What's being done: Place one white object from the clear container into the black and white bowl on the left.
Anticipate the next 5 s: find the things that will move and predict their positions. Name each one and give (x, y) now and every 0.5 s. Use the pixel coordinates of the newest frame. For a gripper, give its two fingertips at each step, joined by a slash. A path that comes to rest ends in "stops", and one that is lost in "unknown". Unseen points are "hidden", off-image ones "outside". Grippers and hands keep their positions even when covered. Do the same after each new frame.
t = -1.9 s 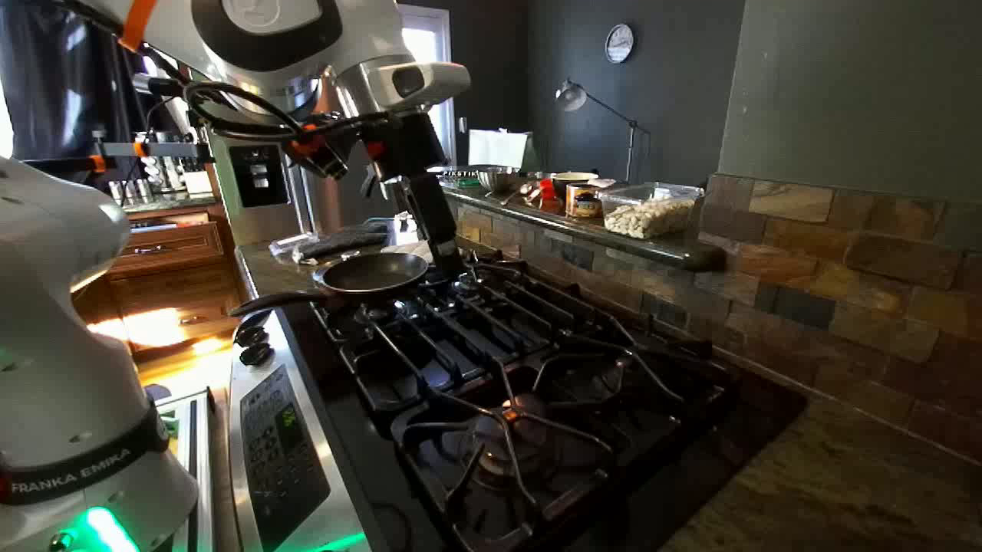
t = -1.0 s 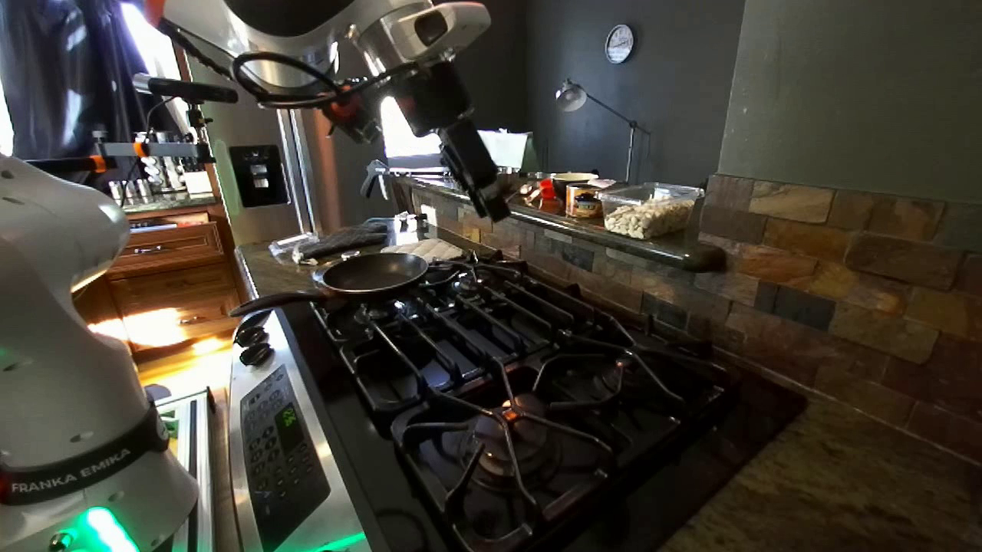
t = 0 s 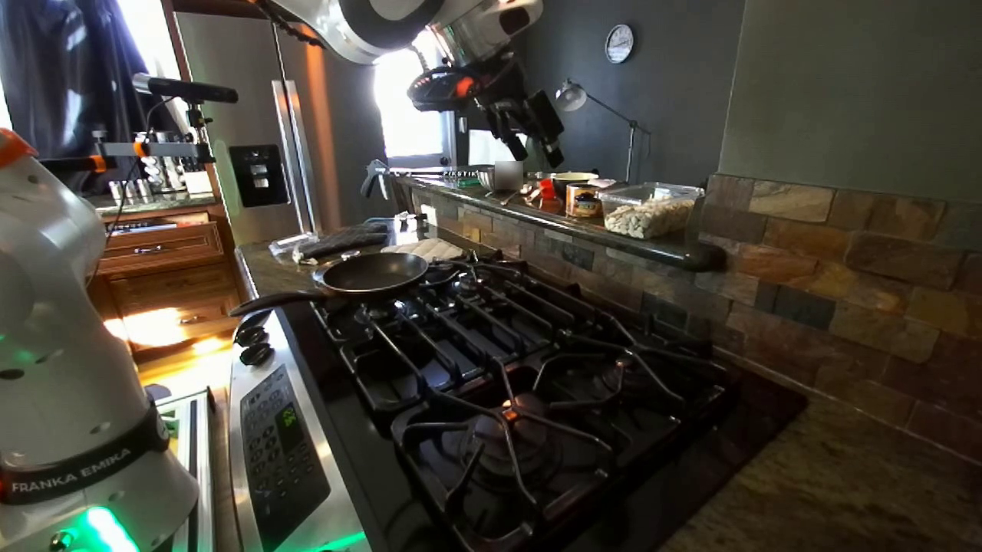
gripper: (558, 164)/(525, 161) (558, 159)/(524, 155) (580, 133)/(539, 134) (624, 126)/(577, 134) (654, 138)/(604, 146) (663, 144)/(610, 152) (666, 162)/(615, 170) (667, 175)/(617, 181) (669, 188)/(620, 191) (669, 196)/(623, 199) (670, 205)/(629, 209)

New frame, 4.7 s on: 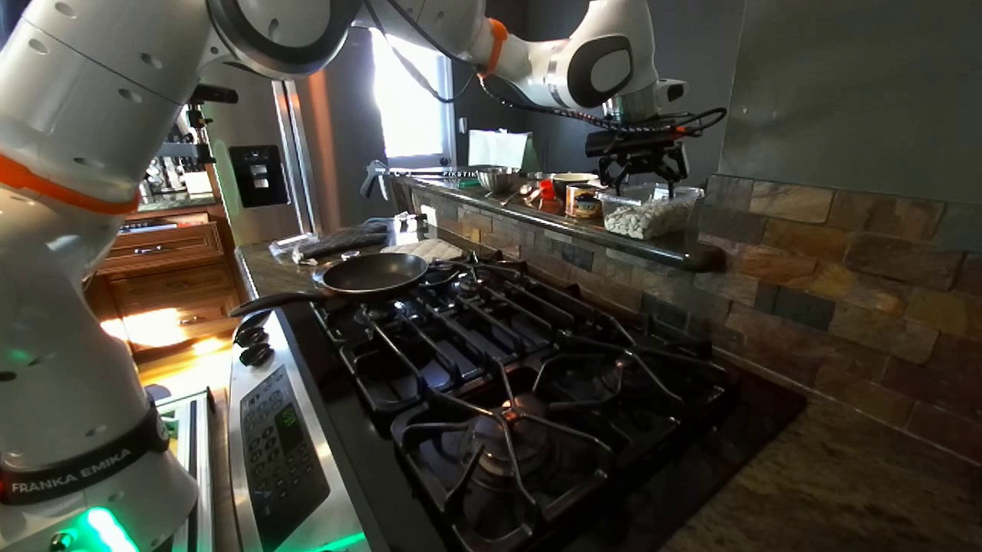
small white piece: (651, 209) (650, 207) (649, 205) (649, 204) (652, 181) (625, 160) (597, 139) (571, 146) (571, 157) hidden hidden
gripper: (672, 198)/(625, 203) (667, 205)/(635, 208) (657, 206)/(649, 207) (657, 205)/(650, 206) (659, 181)/(651, 182) (647, 146)/(639, 148) (606, 135)/(600, 137) (576, 148)/(570, 149) (576, 158)/(569, 159) stops

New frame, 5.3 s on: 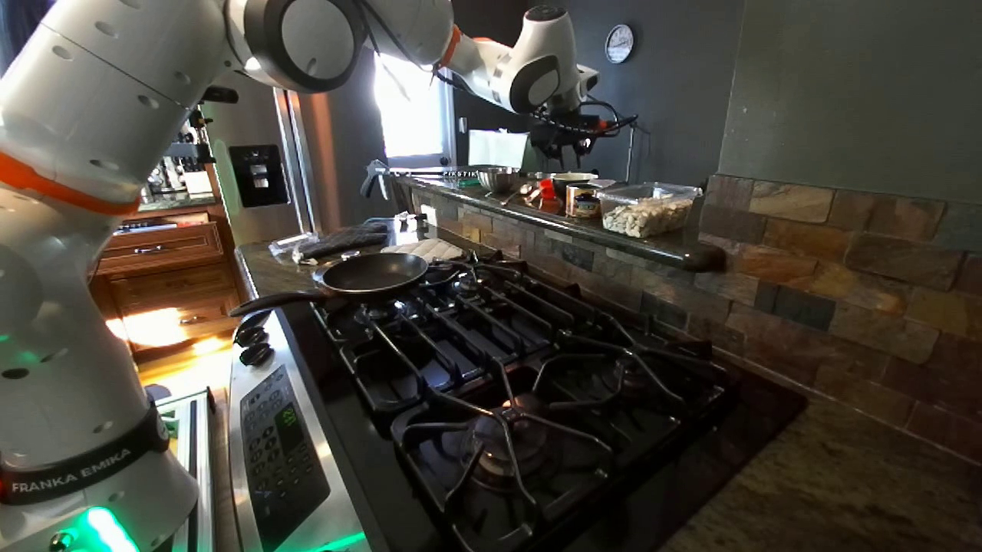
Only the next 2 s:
gripper: (579, 166)/(565, 168) (589, 154)/(554, 160) (595, 98)/(556, 109) (574, 88)/(532, 98) (537, 107)/(500, 114)

